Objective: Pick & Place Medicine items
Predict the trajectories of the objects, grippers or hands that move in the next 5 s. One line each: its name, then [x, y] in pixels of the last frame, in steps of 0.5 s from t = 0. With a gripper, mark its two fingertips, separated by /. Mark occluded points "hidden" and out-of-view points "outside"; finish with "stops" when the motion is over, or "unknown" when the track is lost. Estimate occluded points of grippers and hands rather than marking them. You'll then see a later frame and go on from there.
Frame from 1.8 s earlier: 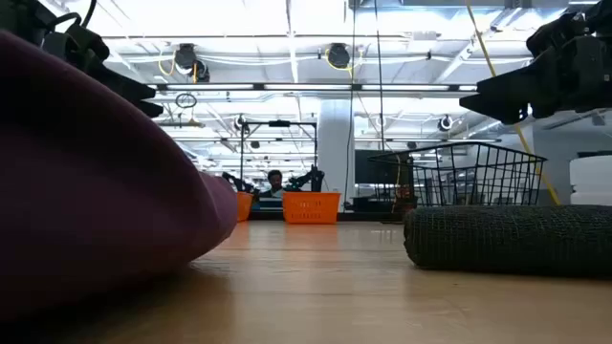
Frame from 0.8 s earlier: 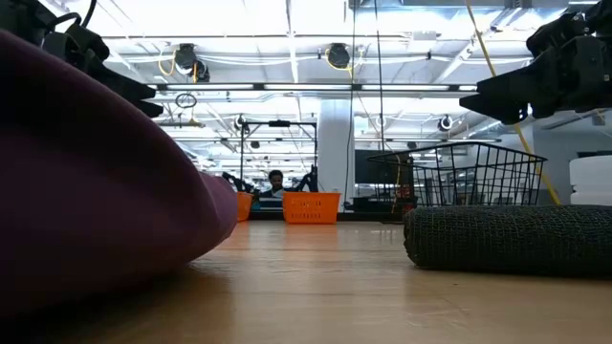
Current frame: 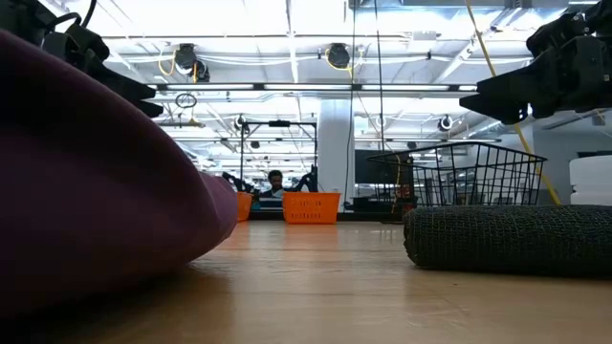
robot's right gripper: [480, 100]/[468, 110] [480, 100]/[468, 110] [480, 100]/[468, 110] [480, 100]/[468, 110] [480, 100]/[468, 110] [484, 41]/[467, 74] [483, 16]/[468, 56] outside/[473, 29] outside outside outside

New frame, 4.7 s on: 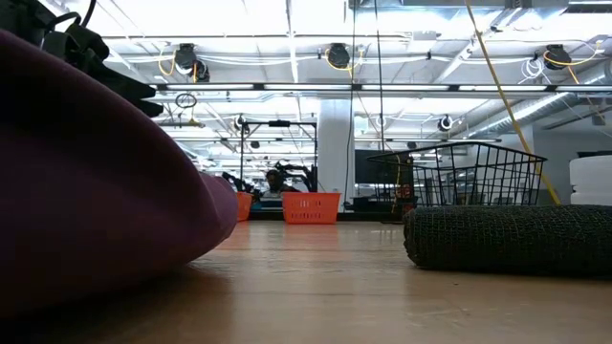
white medicine bottle with yellow label: hidden hidden hidden hidden hidden [446, 55] [378, 118] [378, 185] [353, 195] [354, 201] [363, 207]
robot's left gripper: [165, 110]/[155, 92] [165, 110]/[155, 92] [165, 110]/[155, 92] [165, 109]/[155, 92] [165, 109]/[155, 92] [165, 109]/[155, 92] [165, 109]/[155, 92] [165, 108]/[155, 91] [167, 91]/[156, 70] stops
robot's right gripper: outside outside outside outside outside [494, 12]/[480, 36] [368, 107]/[368, 113] [386, 179]/[383, 178] [357, 184]/[355, 182] [379, 196]/[374, 193] [373, 196]/[367, 193]

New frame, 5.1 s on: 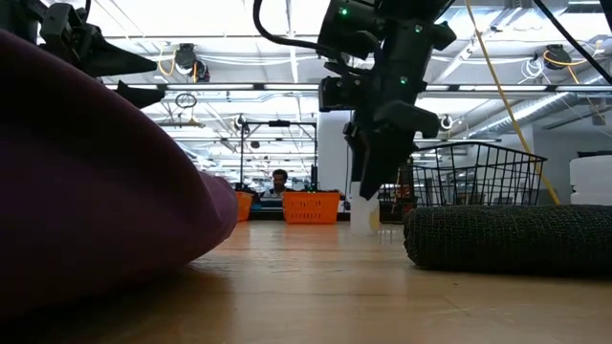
white medicine bottle with yellow label: [364, 208] [364, 208] [364, 208] [364, 208] [364, 208] [364, 208] [364, 208] [365, 208] [345, 188] [292, 142] [242, 118]
robot's left gripper: [166, 94]/[156, 66] [170, 108]/[160, 80] [218, 131]/[217, 109] [332, 113]/[341, 98] [366, 168]/[381, 162] [364, 192]/[378, 191] [366, 198]/[380, 199] [370, 197]/[382, 197] [358, 172]/[365, 170] [289, 75]/[294, 71] [246, 123]/[253, 121]
robot's right gripper: [371, 196]/[364, 192] [364, 79]/[360, 87] outside/[371, 19] outside outside outside outside outside outside outside outside

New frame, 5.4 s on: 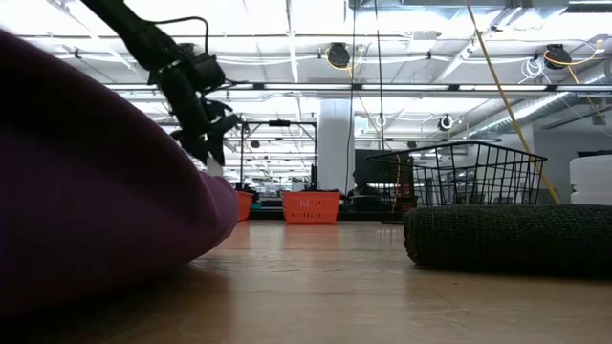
robot's left gripper: [214, 168]/[223, 166] [212, 177]/[222, 176] [211, 196]/[221, 196] [208, 198]/[224, 198] [213, 160]/[230, 158] [241, 83]/[254, 71] [247, 72]/[260, 56] [256, 56]/[268, 37] [259, 52]/[271, 33] [262, 58]/[274, 39] [267, 61]/[279, 42]
robot's right gripper: outside outside outside outside outside outside/[590, 47] outside outside outside outside outside

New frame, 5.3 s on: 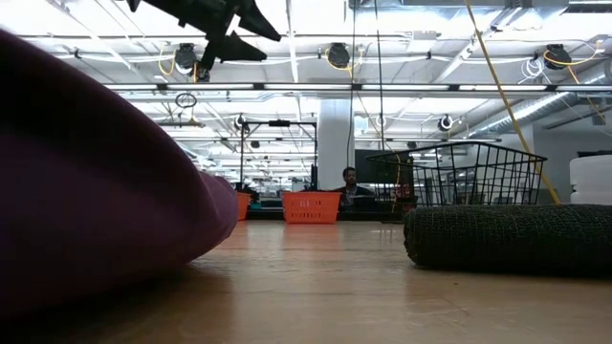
white medicine bottle: hidden hidden [520, 131] [494, 133] [465, 131] [459, 118] [455, 110] [443, 71] hidden hidden hidden
robot's left gripper: [269, 58]/[282, 39] [289, 36]/[297, 7] [378, 24]/outside [431, 83]/[451, 61] [445, 105]/[467, 93] [453, 97]/[475, 82] [450, 99]/[473, 85] [457, 94]/[469, 86] [355, 34]/[363, 26] [236, 123]/[246, 119] [210, 162]/[221, 161]
robot's right gripper: outside outside [570, 149]/[548, 154] [479, 165]/[472, 166] [462, 156]/[455, 157] [451, 137]/[445, 138] [444, 123]/[438, 126] [445, 125]/[439, 129] [456, 119]/[443, 132] [449, 123]/[438, 132] [442, 124]/[434, 132]

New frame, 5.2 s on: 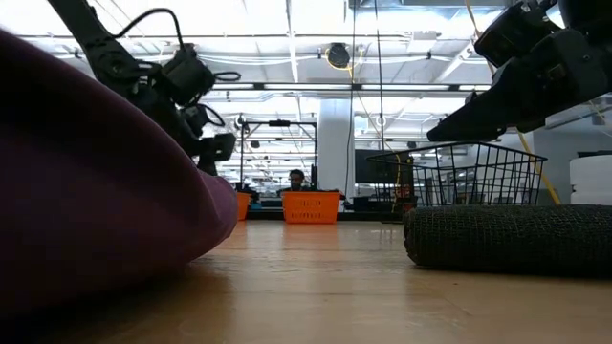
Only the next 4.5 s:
robot's left gripper: [205, 177]/[217, 176] [195, 198]/[208, 198] [190, 200]/[214, 199] [199, 194]/[223, 191] [207, 150]/[228, 144] [222, 99]/[240, 88] [205, 136]/[226, 127] [188, 202]/[214, 195] [211, 210]/[236, 203] [240, 184]/[261, 174]
robot's right gripper: [443, 125]/[434, 133] [443, 126]/[435, 133] [443, 126]/[435, 133] [443, 126]/[435, 133] [466, 106]/[447, 122] [607, 76]/[553, 96] outside outside outside outside

